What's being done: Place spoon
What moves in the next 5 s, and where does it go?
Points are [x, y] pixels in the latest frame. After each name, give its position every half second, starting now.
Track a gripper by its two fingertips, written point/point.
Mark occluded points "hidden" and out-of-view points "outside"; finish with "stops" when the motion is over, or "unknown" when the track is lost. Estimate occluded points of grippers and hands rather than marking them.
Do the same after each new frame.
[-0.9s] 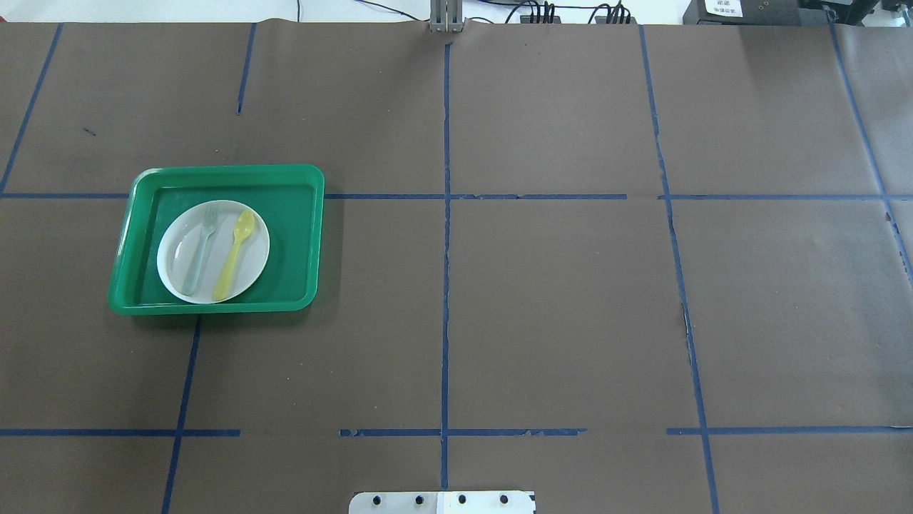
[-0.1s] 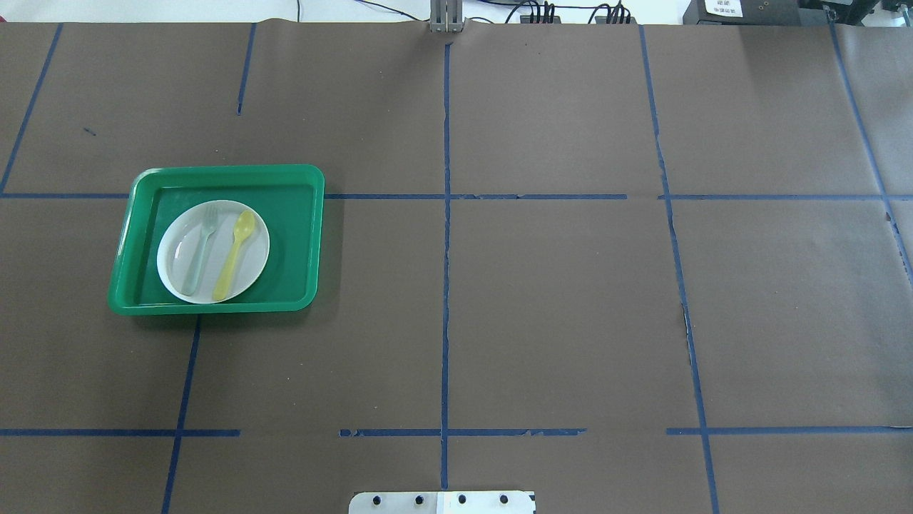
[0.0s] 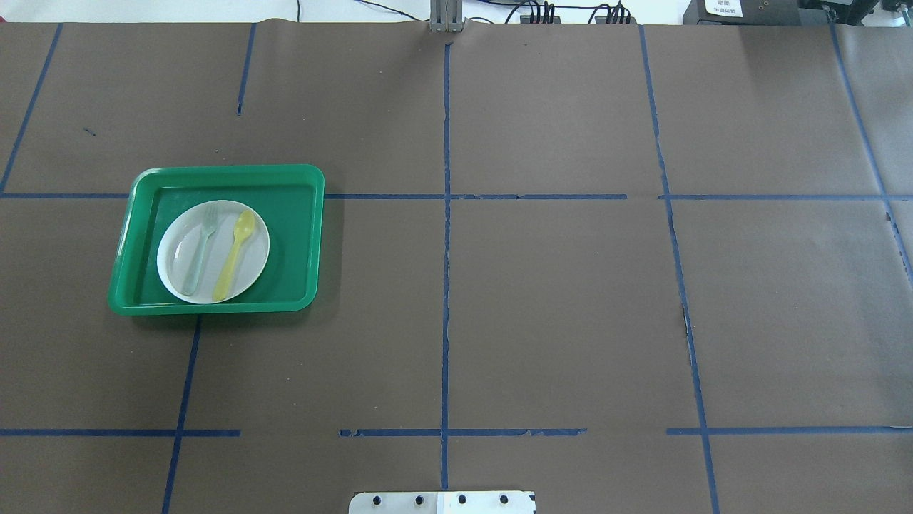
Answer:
yellow plastic spoon: [234, 254] [234, 254] [234, 254] [234, 254] [234, 254] [234, 254] [234, 254] [233, 254] [230, 249] [231, 224] [261, 217]
robot's left gripper: outside outside/[28, 178] [136, 194]/[189, 202] [181, 216]/[226, 224] [215, 244]/[243, 250] [221, 252]/[247, 257] [227, 255]/[239, 257] [227, 255]/[238, 257] [227, 253]/[236, 255] [214, 225]/[223, 225] [256, 221]/[265, 220]

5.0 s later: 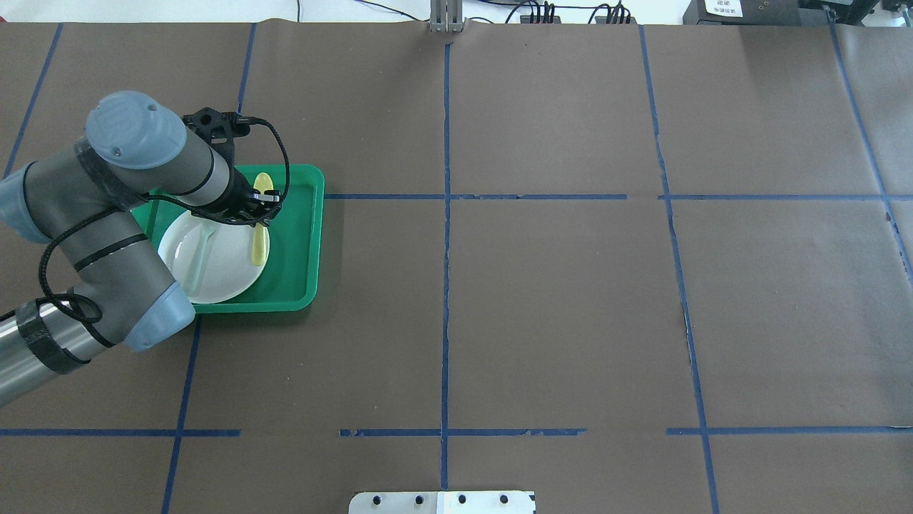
yellow plastic spoon: [261, 217] [283, 235] [290, 240] stops
robot's left gripper: [256, 221]/[265, 220] [278, 239]/[287, 238] [277, 240]/[292, 239] [249, 216]/[293, 212] [133, 163]/[192, 169] outside outside outside outside stops

